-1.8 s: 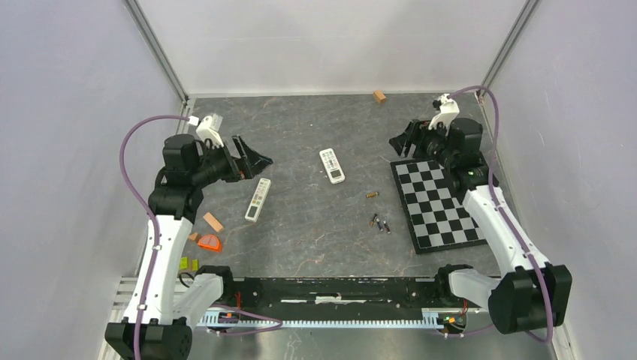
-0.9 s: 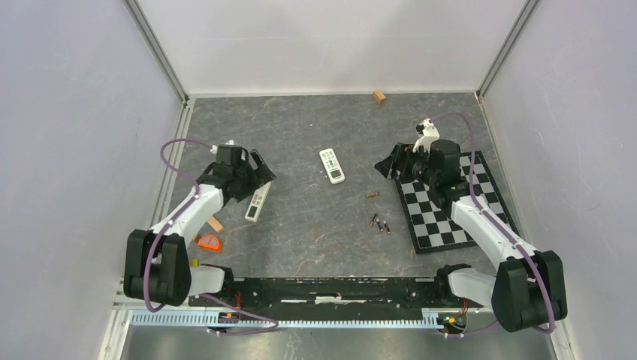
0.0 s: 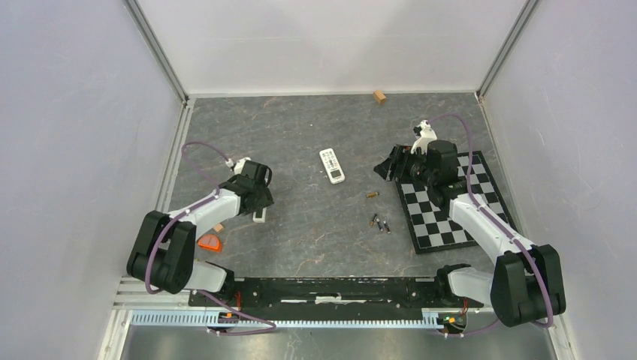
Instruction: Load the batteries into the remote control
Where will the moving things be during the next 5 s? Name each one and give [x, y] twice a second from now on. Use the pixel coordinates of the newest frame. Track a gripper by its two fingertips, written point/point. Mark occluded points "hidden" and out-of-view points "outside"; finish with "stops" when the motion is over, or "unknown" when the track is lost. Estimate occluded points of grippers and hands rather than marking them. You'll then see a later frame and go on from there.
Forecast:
long white remote control: [261, 201] [266, 201] [304, 181] [328, 170] [329, 171] [330, 173] [332, 180] [332, 185] [335, 176] [335, 181] [332, 195]
white battery cover: hidden hidden hidden hidden hidden hidden [340, 169] [340, 175] [346, 166] [349, 173] [347, 188]
robot's left gripper: [253, 207]/[267, 201] [262, 206]/[271, 203] [315, 185]/[320, 183] [328, 177]/[330, 173] [329, 182]/[330, 178] [325, 178]/[331, 174] [323, 180]/[337, 187] [328, 191]/[331, 192] [328, 185]/[331, 186] [327, 188]/[329, 190] [323, 200]/[324, 203]
robot's right gripper: [375, 168]/[392, 168] [375, 170]/[392, 171] [340, 181]/[353, 179] [329, 171]/[334, 176] [330, 161]/[332, 165] [332, 156]/[333, 161] [335, 170]/[338, 177] [335, 173]/[339, 181] [351, 162]/[367, 158] [346, 181]/[352, 163] [338, 194]/[338, 183]

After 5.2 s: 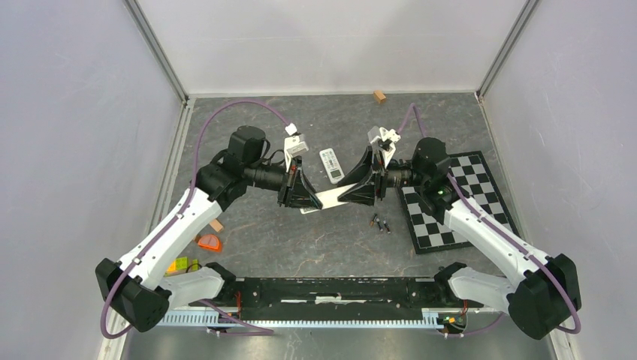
long white remote control: [329, 198] [328, 195] [325, 164] [326, 161] [324, 159] [323, 158] [319, 155] [317, 155] [316, 159] [308, 164] [299, 171]
white battery cover: [344, 192] [342, 190] [340, 169] [340, 171] [338, 170] [337, 169] [335, 166] [334, 166] [336, 173] hidden hidden
robot's left gripper: [322, 202]/[322, 205] [321, 182]/[326, 201] [319, 163]/[330, 166] [320, 148]/[322, 147] [324, 149]/[324, 148] [325, 151]/[325, 150] [323, 153]/[324, 152] [315, 147]/[316, 145] [314, 152]/[316, 151] [305, 154]/[309, 153] [290, 166]/[295, 165]
robot's right gripper: [339, 198]/[337, 186] [337, 192]/[336, 188] [336, 166]/[336, 165] [336, 161]/[336, 162] [332, 159]/[332, 160] [329, 162]/[330, 163] [332, 166]/[332, 166] [330, 162]/[332, 164] [329, 168]/[332, 173] [332, 181]/[332, 181] [329, 205]/[330, 205]

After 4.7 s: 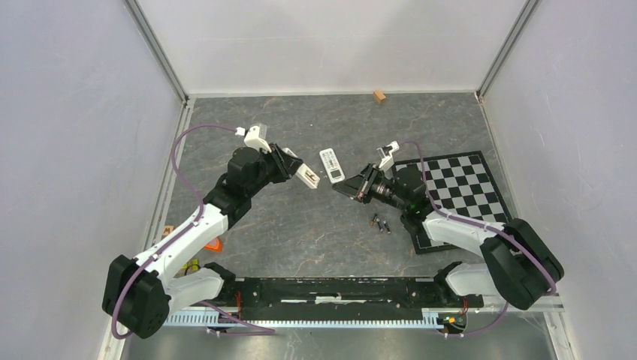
long white remote control: [301, 168] [298, 173] [304, 180] [316, 189] [317, 185] [318, 177] [311, 173] [301, 174] [299, 177] stops
robot's left gripper: [296, 161]/[301, 160] [289, 167]/[293, 167] [301, 170]/[305, 170] [320, 182]/[322, 185] [324, 183]/[325, 186] [326, 170]/[327, 173] [322, 163]/[323, 164] [301, 168]/[305, 168] stops
robot's right gripper: [332, 187]/[332, 187] [328, 218]/[333, 218] [332, 213]/[346, 211] [326, 214]/[334, 192] [322, 215]/[322, 209] [318, 200]/[318, 197] [320, 197]/[329, 186] [362, 194]/[376, 192] [362, 196]/[381, 197] [366, 191]/[382, 196] [373, 193]/[376, 193]

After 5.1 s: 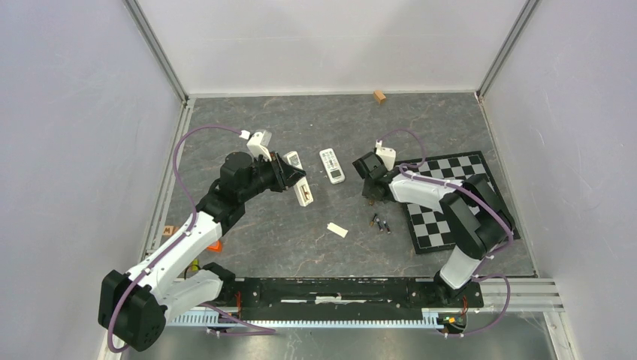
long white remote control: [299, 179] [299, 179] [306, 178] [316, 175] [323, 168] [322, 164] [321, 162] stops
gold battery: [372, 201] [373, 202] [371, 198] [358, 175] [335, 178] [331, 178] [330, 178] hidden hidden hidden [328, 176]
robot's left gripper: [301, 172]/[304, 172] [301, 172]/[304, 172] [308, 172]/[312, 172] [317, 169]/[320, 168] [326, 161]/[328, 160] [327, 157]/[327, 155] [327, 156]/[328, 154] stops
robot's right gripper: [370, 193]/[376, 194] [372, 194]/[375, 194] [373, 191]/[373, 191] [356, 160]/[356, 160] [330, 162]/[331, 161] [327, 167]/[327, 166] [326, 167]/[326, 166] [326, 170]/[331, 165] [324, 166]/[331, 160] [324, 168]/[329, 165] [325, 167]/[327, 166]

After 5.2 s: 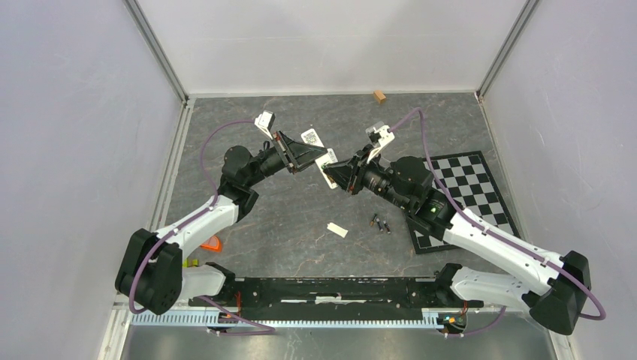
long white remote control: [320, 158] [320, 156] [320, 155] [320, 153] [319, 153] [315, 146] stops
gold battery: [328, 176] [329, 173] [329, 169] [329, 166] [328, 165] [325, 158] [323, 156] hidden hidden hidden [322, 163]
robot's left gripper: [327, 151]/[327, 149] [326, 149]/[326, 147] [326, 145]/[326, 143] [326, 145]/[325, 143] [324, 144]/[324, 143] [319, 137]/[320, 136] stops
robot's right gripper: [325, 167]/[328, 165] [327, 166]/[331, 163] [332, 165]/[335, 163] [331, 167]/[331, 167] [334, 167]/[336, 166] [330, 173]/[347, 169] [322, 167]/[335, 168] [315, 161]/[327, 165] [316, 153]/[325, 158] [315, 153]/[322, 158] [317, 154]/[319, 156]

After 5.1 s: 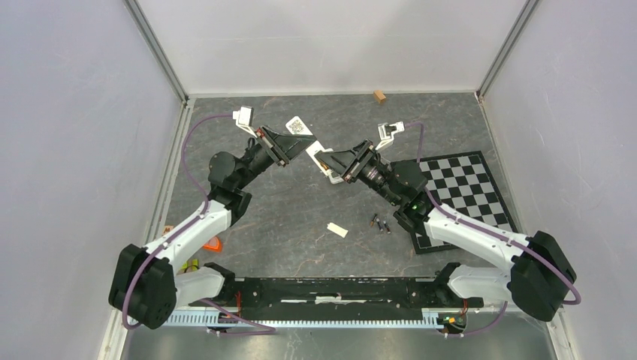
long white remote control: [311, 145] [308, 154] [305, 168] [305, 174] [306, 176] [306, 177] [305, 178] [305, 179] [309, 185] [316, 193] [327, 193]
gold battery: [322, 163] [318, 169] [314, 183] [312, 189] [313, 191] [313, 192] [312, 193] [312, 194] [315, 199] [321, 206] [332, 205]
dark battery: [373, 219] [373, 219] [373, 219] [373, 219] [373, 219] [373, 219] hidden [371, 220] [365, 216] [356, 210] [346, 206]
robot's left gripper: [315, 136]/[315, 136] [312, 141]/[313, 141] [306, 161]/[308, 162] [307, 165]/[309, 166] [310, 170]/[312, 171] [310, 169]/[312, 170] [309, 170]/[311, 171] [308, 171]/[310, 172] [307, 172]/[309, 172] [319, 188]/[321, 187] [333, 186]/[335, 185]
robot's right gripper: [317, 154]/[320, 156] [336, 158]/[348, 155] [363, 185]/[373, 183] [380, 213]/[384, 212] [386, 222]/[390, 220] [372, 217]/[378, 215] [367, 223]/[374, 222] [368, 218]/[373, 218] [369, 216]/[369, 216] [355, 205]/[355, 205] [342, 201]/[342, 201]

